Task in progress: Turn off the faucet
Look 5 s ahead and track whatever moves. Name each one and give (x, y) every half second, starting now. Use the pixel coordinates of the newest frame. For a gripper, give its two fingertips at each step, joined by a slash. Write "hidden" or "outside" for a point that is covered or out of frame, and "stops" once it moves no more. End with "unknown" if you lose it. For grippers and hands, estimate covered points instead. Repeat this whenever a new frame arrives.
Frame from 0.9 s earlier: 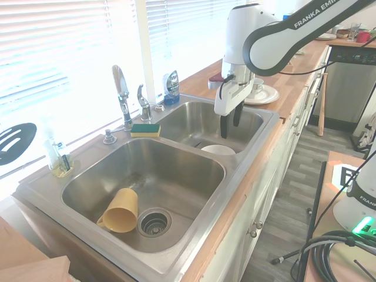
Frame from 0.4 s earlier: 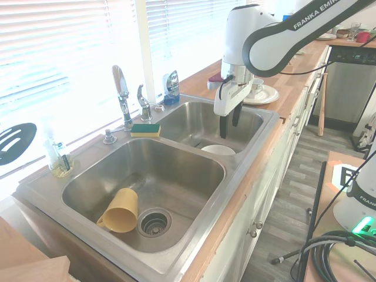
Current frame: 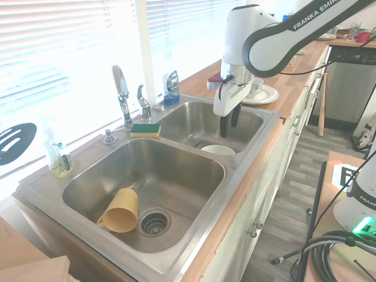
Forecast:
chrome faucet handle: (141, 96) (141, 96) (141, 96) (141, 96) (141, 96) (141, 96) (141, 96) (141, 96) (143, 96) (148, 98) (150, 98)
robot gripper: (224, 137)/(234, 127) (226, 135)/(231, 129) (223, 130)/(225, 129) (198, 119)/(200, 118) (152, 94)/(155, 93) (135, 79)/(137, 78) (136, 83)/(138, 82) (138, 86)/(140, 86) (140, 90)/(142, 89) (145, 96)/(146, 95) (155, 108)/(156, 107)

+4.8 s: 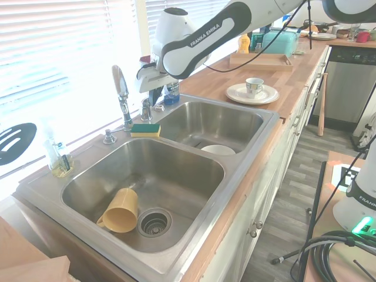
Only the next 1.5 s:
robot gripper: (152, 106)/(153, 106) (162, 112)/(163, 111) (197, 126)/(199, 125) (233, 129)/(235, 128)

